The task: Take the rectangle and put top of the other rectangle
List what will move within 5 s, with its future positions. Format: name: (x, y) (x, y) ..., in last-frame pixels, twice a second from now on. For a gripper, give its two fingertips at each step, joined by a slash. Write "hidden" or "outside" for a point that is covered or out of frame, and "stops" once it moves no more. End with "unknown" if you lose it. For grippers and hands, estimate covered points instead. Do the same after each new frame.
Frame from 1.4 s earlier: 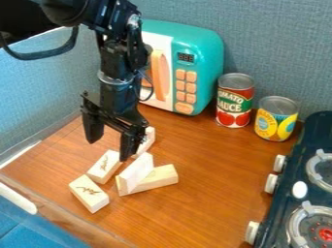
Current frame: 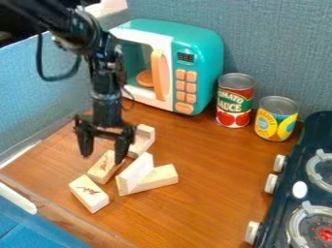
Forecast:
wooden block with red marking: (105, 167) (104, 167) (104, 154) (111, 131) (116, 132) (118, 141) (117, 150) (119, 159) (121, 163) (123, 163) (126, 164)
black robot gripper: (86, 156)/(118, 163) (93, 162)/(117, 168) (95, 150)/(118, 157) (102, 126)/(126, 133) (107, 126)/(131, 136) (111, 135)/(134, 147) (110, 143)/(132, 156) (113, 152)/(134, 165) (114, 157)/(136, 170) (115, 155)/(141, 169) (116, 153)/(147, 168)

